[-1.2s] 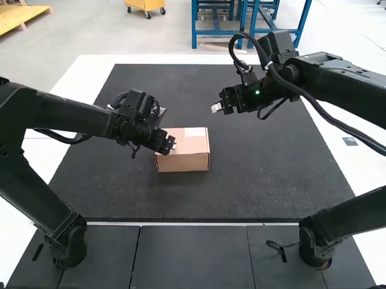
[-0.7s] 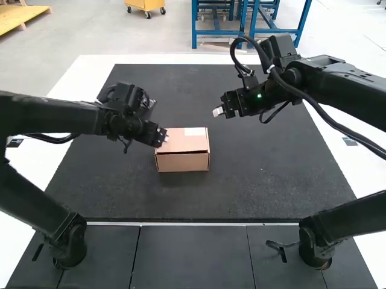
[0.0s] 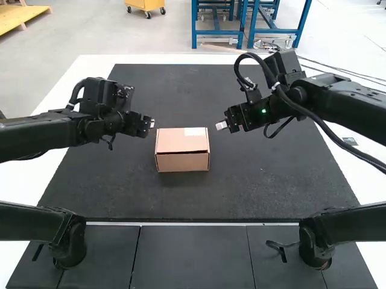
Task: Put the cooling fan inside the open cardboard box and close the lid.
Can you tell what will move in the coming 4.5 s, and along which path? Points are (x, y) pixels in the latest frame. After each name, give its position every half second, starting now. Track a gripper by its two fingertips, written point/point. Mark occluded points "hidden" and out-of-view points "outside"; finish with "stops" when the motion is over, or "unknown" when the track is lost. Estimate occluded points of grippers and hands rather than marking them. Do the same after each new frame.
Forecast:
left gripper: (154, 122)/(130, 107) (144, 96)/(112, 90) (124, 104)/(90, 101) (120, 108)/(85, 104) (113, 114)/(79, 111) (112, 118)/(78, 115) (105, 127)/(71, 126) (105, 130)/(71, 129) (108, 132)/(74, 130) (109, 133)/(76, 131)
right gripper: (216, 126)/(239, 112) (230, 105)/(258, 99) (261, 116)/(290, 115) (272, 123)/(302, 124) (279, 127)/(307, 130) (286, 123)/(316, 127) (288, 131)/(318, 135) (289, 133)/(319, 138) stops

